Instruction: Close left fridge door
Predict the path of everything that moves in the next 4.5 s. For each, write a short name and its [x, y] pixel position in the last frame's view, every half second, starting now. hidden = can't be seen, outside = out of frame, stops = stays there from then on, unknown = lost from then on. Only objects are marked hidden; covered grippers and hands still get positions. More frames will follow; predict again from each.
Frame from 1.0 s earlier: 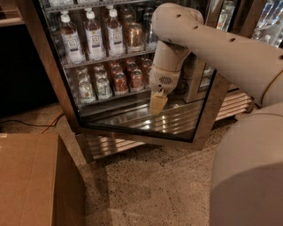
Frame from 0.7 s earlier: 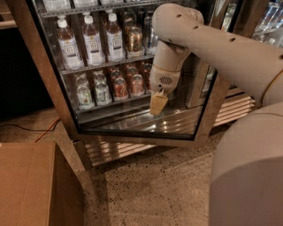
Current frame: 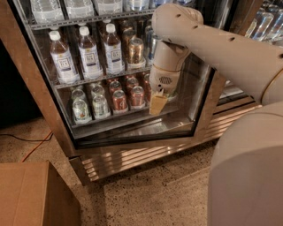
steel-framed glass fridge door: [122, 67] [112, 72] [104, 79] [105, 71] [106, 64] [109, 57] [111, 53] stops

